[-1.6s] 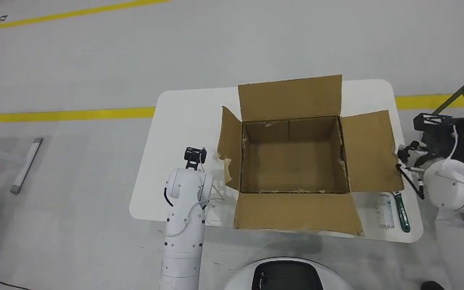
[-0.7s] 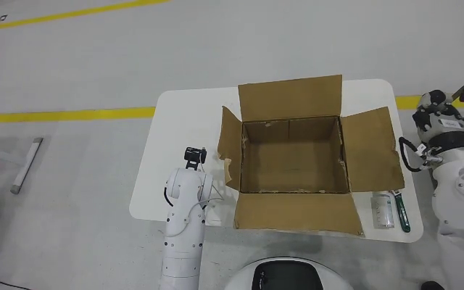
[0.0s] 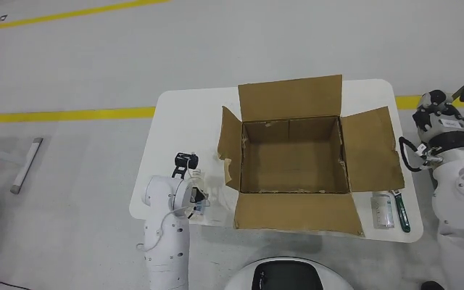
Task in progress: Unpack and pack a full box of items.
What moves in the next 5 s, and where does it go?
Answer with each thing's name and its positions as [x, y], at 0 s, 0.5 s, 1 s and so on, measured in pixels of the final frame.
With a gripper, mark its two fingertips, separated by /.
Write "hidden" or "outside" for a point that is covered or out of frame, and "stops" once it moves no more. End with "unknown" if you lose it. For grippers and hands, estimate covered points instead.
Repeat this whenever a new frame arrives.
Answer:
clear plastic water bottle: [195, 194] [195, 194] [195, 194] [192, 185] [189, 154] [199, 132] [218, 116] [239, 111] [259, 126] [263, 141] [273, 147]
robot's left gripper: [170, 189]/[209, 197] [172, 196]/[208, 202] [173, 197]/[206, 202] [182, 191]/[201, 193] [174, 164]/[195, 164] [209, 119]/[230, 123] [228, 113]/[249, 116] [233, 112]/[254, 115] [257, 135]/[279, 139] [254, 148]/[276, 150] [266, 157]/[288, 160]
robot's right gripper: [423, 94]/[424, 94] [423, 94]/[424, 94] [423, 94]/[424, 94] [419, 95]/[419, 95] [396, 106]/[396, 106] [383, 114]/[383, 114] [386, 113]/[387, 113] [381, 113]/[381, 113] stops

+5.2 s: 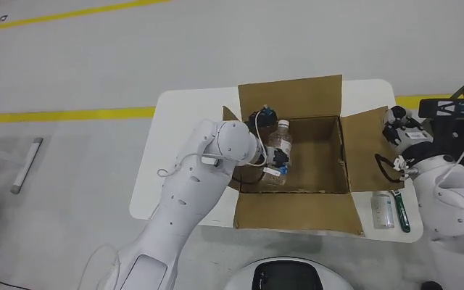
clear plastic water bottle: [278, 153] [277, 157] [282, 162] [280, 166] [281, 168] [292, 170] [290, 170] [286, 170] stops
robot's left gripper: [269, 161]/[292, 163] [266, 166]/[289, 167] [270, 168]/[292, 170] [269, 171]/[291, 173] [262, 173]/[289, 173] [260, 157]/[303, 157] [252, 146]/[298, 147] [252, 146]/[298, 147] [252, 146]/[298, 147] [252, 146]/[298, 147] [241, 119]/[292, 129]
robot's right gripper: [385, 110]/[386, 110] [388, 111]/[388, 111] [384, 113]/[384, 113] [386, 113]/[387, 113] [388, 112]/[389, 112] [437, 103]/[438, 103] [446, 155]/[446, 155] [441, 155]/[441, 155] [441, 155]/[441, 155] [420, 156]/[421, 156] [412, 157]/[412, 157]

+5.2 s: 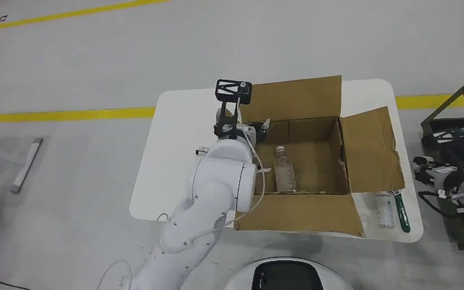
white spray bottle: [384, 205] [384, 205] [384, 205] [384, 205] [386, 204] [389, 202] [393, 200] [426, 176] [431, 146] [351, 147] [305, 152]
robot's left gripper: [216, 115]/[271, 122] [184, 125]/[240, 122] stops
robot's right gripper: [411, 165]/[412, 165] [415, 175]/[416, 175] [405, 197]/[405, 197] [385, 202]/[408, 202] [378, 204]/[401, 205] [373, 203]/[395, 203] [373, 203]/[388, 203] [408, 177]/[419, 180] [439, 132]/[443, 133] [323, 150]/[330, 148] [296, 150]/[303, 148]

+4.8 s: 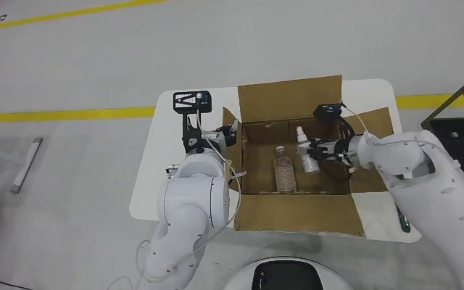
white spray bottle: [307, 151] [303, 153] [277, 159] [258, 166] stops
robot's right gripper: [297, 150]/[305, 149] [294, 153]/[302, 151] [265, 159]/[273, 159] [254, 159]/[271, 159] [287, 132]/[293, 132] [422, 138]/[423, 138] [424, 186]/[425, 186] [424, 185]/[425, 185] [405, 162]/[405, 162] [386, 162]/[401, 160] [379, 167]/[398, 163]

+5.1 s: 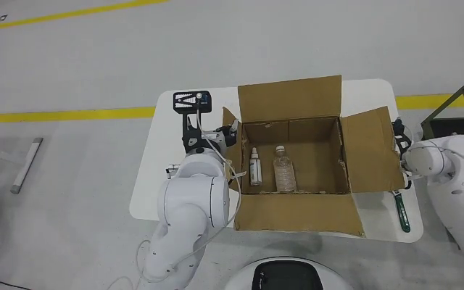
round metal flange: hidden hidden hidden hidden [308, 149] [304, 154] [299, 159] [294, 165] stops
robot's right gripper: [379, 167]/[398, 163] [379, 168]/[395, 165] [394, 148]/[400, 148] [428, 97]/[430, 99] [313, 141]/[317, 139] [297, 154]/[301, 152] [293, 160]/[298, 157] [286, 158]/[302, 150] [408, 105]/[422, 105] [456, 170]/[459, 170] [411, 196]/[434, 194]

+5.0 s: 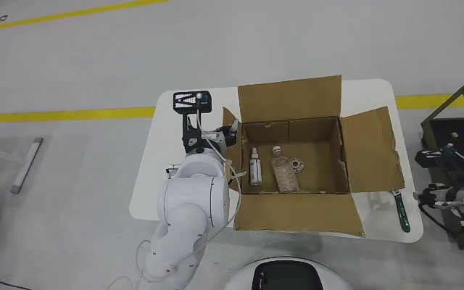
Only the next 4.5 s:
green-handled adjustable wrench: [400, 207] [400, 207] [400, 207] [399, 207] [414, 180] [451, 120] [331, 152] [319, 164] [305, 170] [304, 169]
robot's right gripper: [411, 196]/[434, 194] [398, 204]/[419, 202] [393, 208]/[412, 207] [394, 210]/[408, 209] [413, 182]/[414, 182] [446, 124]/[446, 124] [329, 158]/[329, 157] [317, 161]/[318, 161] [303, 162]/[321, 159] [328, 124]/[328, 124]

